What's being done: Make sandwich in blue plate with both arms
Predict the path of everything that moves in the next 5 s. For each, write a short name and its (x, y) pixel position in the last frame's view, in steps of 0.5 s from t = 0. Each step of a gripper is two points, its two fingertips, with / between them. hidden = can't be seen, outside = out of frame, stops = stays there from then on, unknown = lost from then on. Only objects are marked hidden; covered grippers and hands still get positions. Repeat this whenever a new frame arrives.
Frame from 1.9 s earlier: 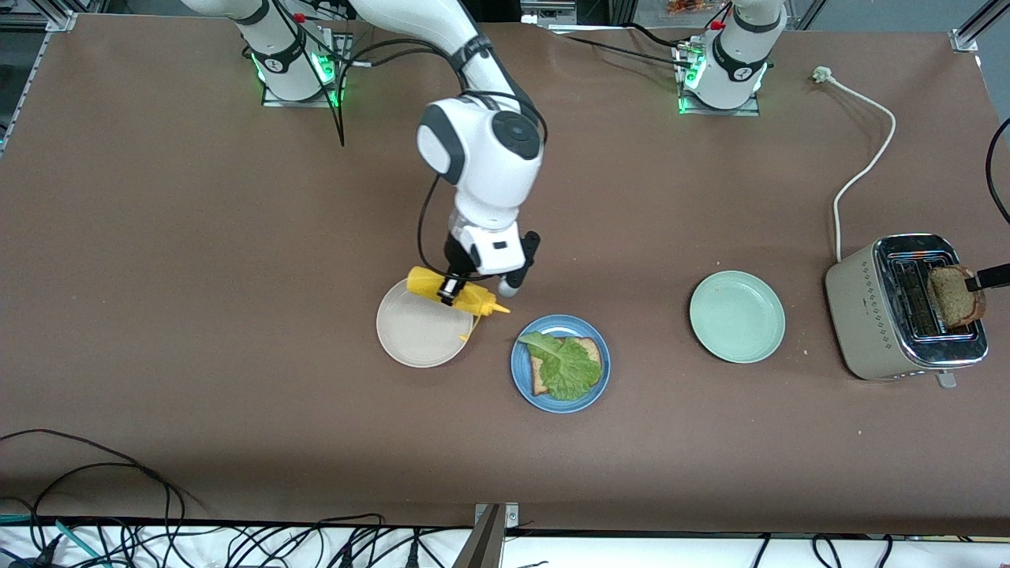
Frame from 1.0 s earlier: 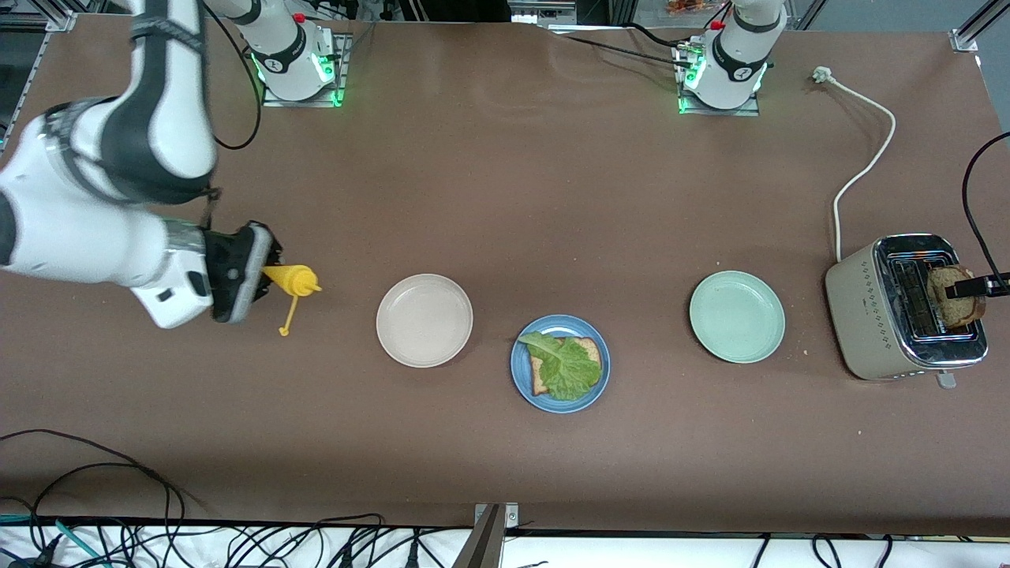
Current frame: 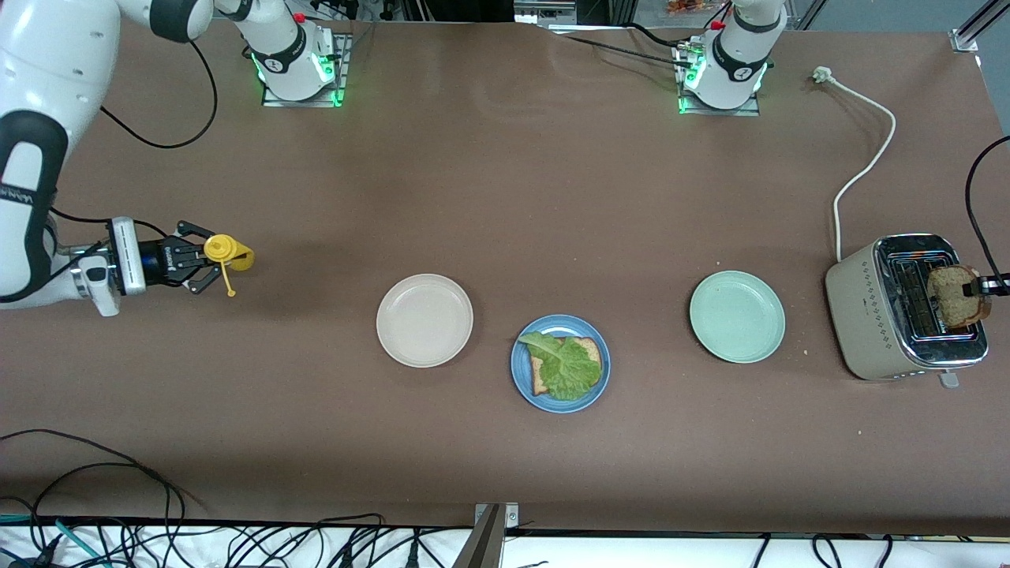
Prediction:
yellow mustard bottle: (230, 252) (250, 254) stops
slice of brown bread: (958, 295) (971, 281) (984, 259) (938, 274) (831, 285) (720, 295) (640, 306) (580, 315) (551, 339) (554, 353) (555, 355)
robot's left gripper: (967, 290)/(975, 289) (1002, 265)/(1008, 265) outside (968, 251)/(974, 252) (843, 264)/(849, 265) (736, 281)/(740, 282) (650, 308)/(653, 308) (599, 306)/(602, 306) (564, 331)/(567, 331) (572, 343)/(575, 342) (573, 343)/(577, 343)
robot's right gripper: (246, 252)/(245, 248) (265, 253)/(264, 248) (269, 254)/(268, 249) (268, 259)/(267, 255) (268, 267)/(264, 249) (252, 276)/(243, 237) (210, 272)/(199, 230) (145, 275)/(136, 229) (103, 274)/(113, 232) (98, 266)/(140, 238) (108, 287)/(163, 264)

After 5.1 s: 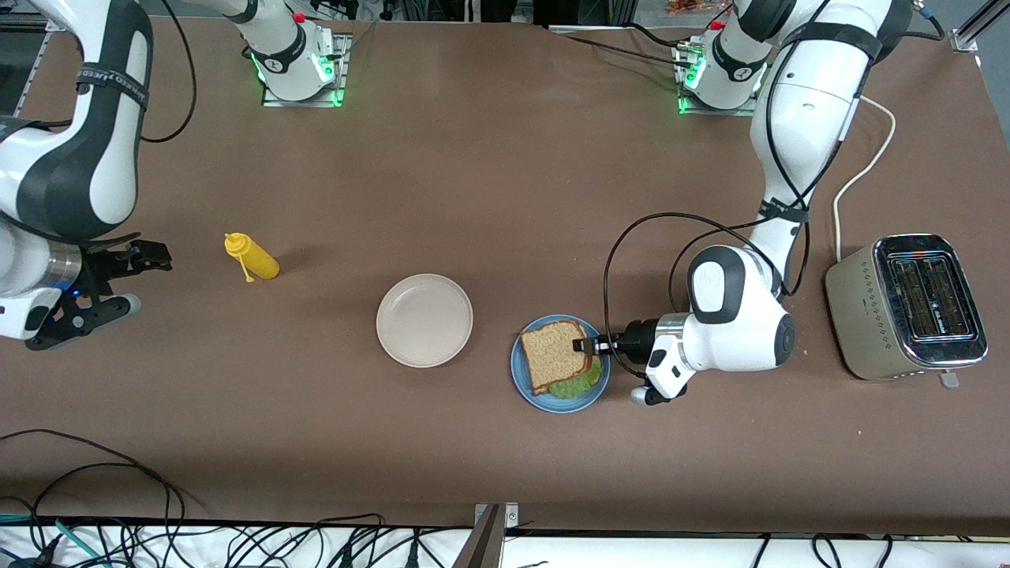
robot's left gripper: (573, 343)/(577, 343) (578, 348)/(592, 347) (605, 358)/(619, 358) (655, 348)/(670, 348) (739, 318)/(773, 324) (796, 266)/(851, 279) (885, 217)/(953, 229) (880, 190)/(948, 200) (862, 194)/(928, 193) stops
robot's right gripper: (110, 287)/(165, 264) (130, 271)/(185, 250) (137, 270)/(192, 249) (138, 269)/(194, 250) (140, 270)/(194, 253) (133, 262)/(189, 246) (135, 262)/(190, 246) (125, 263)/(181, 248) (117, 262)/(173, 249) (122, 258)/(178, 249) (120, 239)/(178, 232)

